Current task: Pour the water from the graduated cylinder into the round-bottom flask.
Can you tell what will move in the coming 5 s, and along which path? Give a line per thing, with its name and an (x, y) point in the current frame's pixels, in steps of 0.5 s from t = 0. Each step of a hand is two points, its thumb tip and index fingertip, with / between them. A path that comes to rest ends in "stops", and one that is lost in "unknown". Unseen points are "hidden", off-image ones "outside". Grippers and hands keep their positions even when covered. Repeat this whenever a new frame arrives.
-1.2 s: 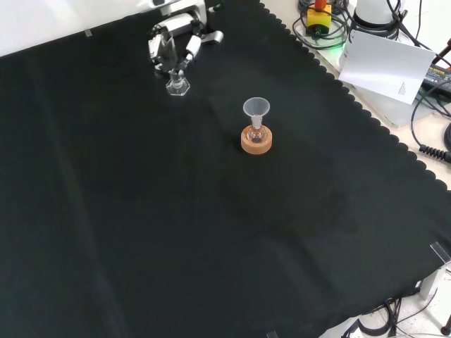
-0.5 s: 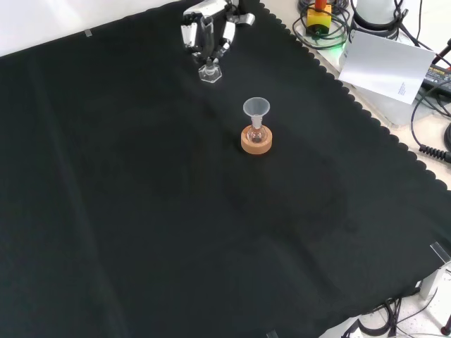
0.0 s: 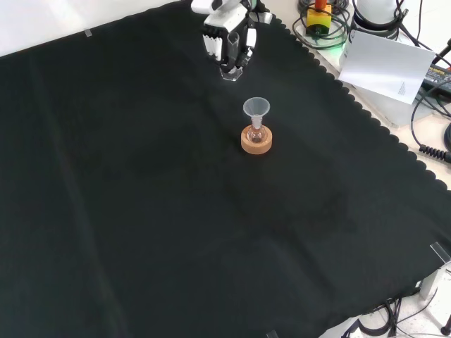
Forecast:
clear graduated cylinder: (232, 56) (237, 61) (239, 64) (240, 68) (246, 71) (251, 75) (255, 75) (256, 74) (257, 73) stops
five-fingered robot hand: (240, 63)/(223, 63) (247, 67)/(228, 70) (249, 71)/(230, 76) (251, 74)/(232, 80) (255, 77)/(237, 85) (260, 79)/(242, 90) (262, 80)/(245, 91) (264, 78)/(246, 90) (265, 77)/(246, 89) (265, 76)/(247, 87) (265, 74)/(247, 85)

